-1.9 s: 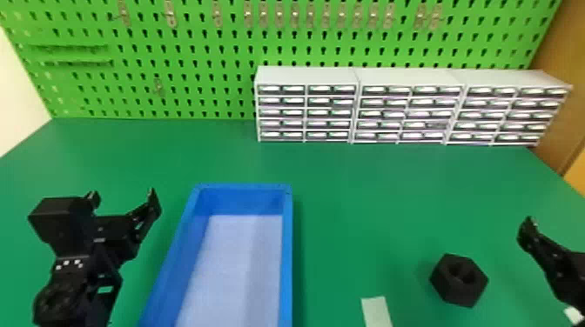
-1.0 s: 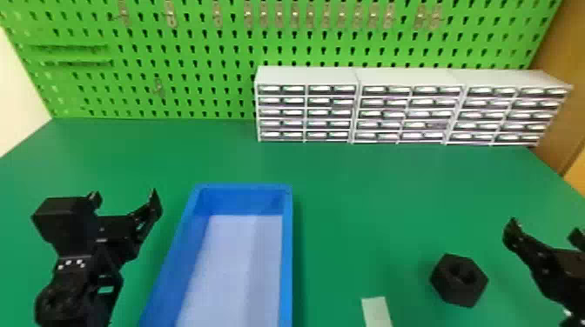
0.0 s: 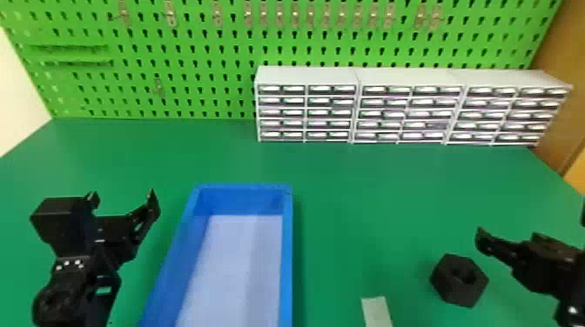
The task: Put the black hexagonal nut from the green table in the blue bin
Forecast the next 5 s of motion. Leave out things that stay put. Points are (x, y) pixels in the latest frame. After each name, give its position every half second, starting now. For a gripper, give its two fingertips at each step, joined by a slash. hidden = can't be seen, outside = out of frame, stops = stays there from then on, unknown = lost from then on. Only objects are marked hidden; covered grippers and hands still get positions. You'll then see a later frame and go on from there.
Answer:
robot's left gripper: (104, 193)/(155, 192) (101, 192)/(153, 190) (100, 191)/(152, 189) (101, 191)/(153, 190) (103, 190)/(154, 189) (110, 189)/(160, 188) (116, 187)/(166, 187) (121, 183)/(170, 184) (124, 182)/(172, 182) stops
robot's right gripper: (480, 229)/(529, 235) (469, 256)/(517, 261) (466, 275)/(513, 280) (468, 266)/(514, 270) (461, 264)/(505, 269) (455, 266)/(498, 269) (449, 273)/(490, 275) (434, 275)/(473, 276) (422, 266)/(459, 266) (417, 270)/(452, 269) (416, 288)/(450, 288)

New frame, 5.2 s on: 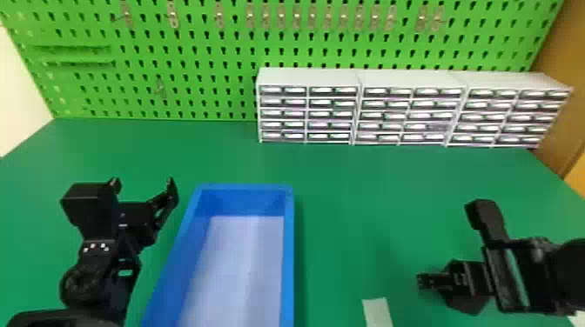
black hexagonal nut: (465, 287) (459, 296) (465, 299) (473, 294) (477, 278) (478, 258) (481, 233) (487, 206) (469, 186) (448, 174) (415, 165)
robot's left gripper: (127, 179)/(175, 179) (127, 178)/(175, 179) (128, 178)/(176, 179) (131, 180)/(178, 180) (134, 180)/(181, 181) (136, 180)/(183, 181) (139, 180)/(186, 181) (144, 180)/(190, 182) stops
robot's right gripper: (417, 295)/(450, 295) (431, 308)/(443, 309) (437, 305)/(449, 308) (449, 290)/(458, 292) (456, 273)/(463, 275) (460, 251)/(467, 253) (462, 227)/(469, 229) (471, 200)/(479, 201) (449, 179)/(457, 180) (429, 170)/(436, 171) (398, 162)/(405, 162)

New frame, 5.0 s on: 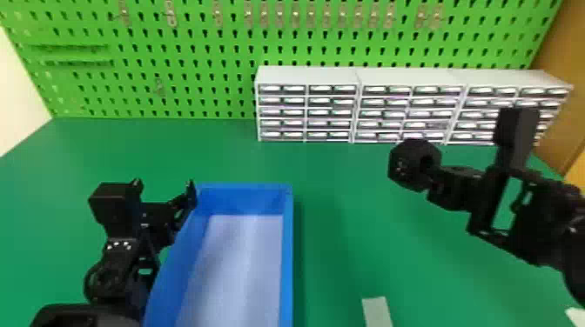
black hexagonal nut: (415, 165) (372, 170) (329, 175) (298, 190) (267, 205) (241, 220) (232, 235) (239, 235) (249, 235) (251, 248) (232, 271)
robot's left gripper: (148, 180)/(193, 181) (145, 174)/(191, 176) (142, 173)/(188, 174) (141, 172)/(187, 173) (138, 171)/(185, 172) (137, 171)/(184, 172) (136, 170)/(182, 171) stops
robot's right gripper: (398, 162)/(405, 162) (361, 163)/(368, 162) (312, 176)/(318, 175) (267, 192)/(273, 190) (238, 212)/(244, 209) (224, 224)/(230, 221) (209, 240)/(216, 237) (205, 247)/(236, 231) (212, 255)/(246, 233) (214, 262)/(249, 238) (219, 266)/(253, 241)

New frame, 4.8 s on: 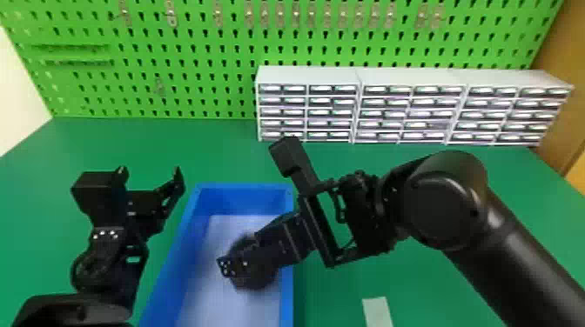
black hexagonal nut: (251, 263) (202, 282) stops
robot's left gripper: (133, 168)/(180, 169) (133, 166)/(181, 167) (136, 168)/(183, 169) (139, 169)/(185, 170) (142, 171)/(188, 172) (144, 172)/(190, 173) (146, 173)/(191, 174) (150, 179)/(195, 180) (159, 187)/(203, 187) stops
robot's right gripper: (218, 266)/(252, 241) (225, 251)/(259, 230) (276, 191)/(306, 184) (330, 145)/(361, 146) (378, 130)/(412, 133) (429, 139)/(471, 146) (445, 180)/(493, 185) (459, 193)/(514, 197) (456, 203)/(514, 207) (452, 204)/(508, 209) (446, 205)/(502, 209)

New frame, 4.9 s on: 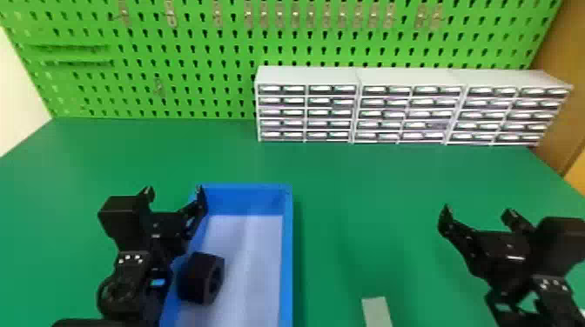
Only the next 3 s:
robot's right gripper: (447, 204)/(503, 208) (443, 203)/(499, 207) (449, 201)/(505, 205) (452, 198)/(509, 203) stops

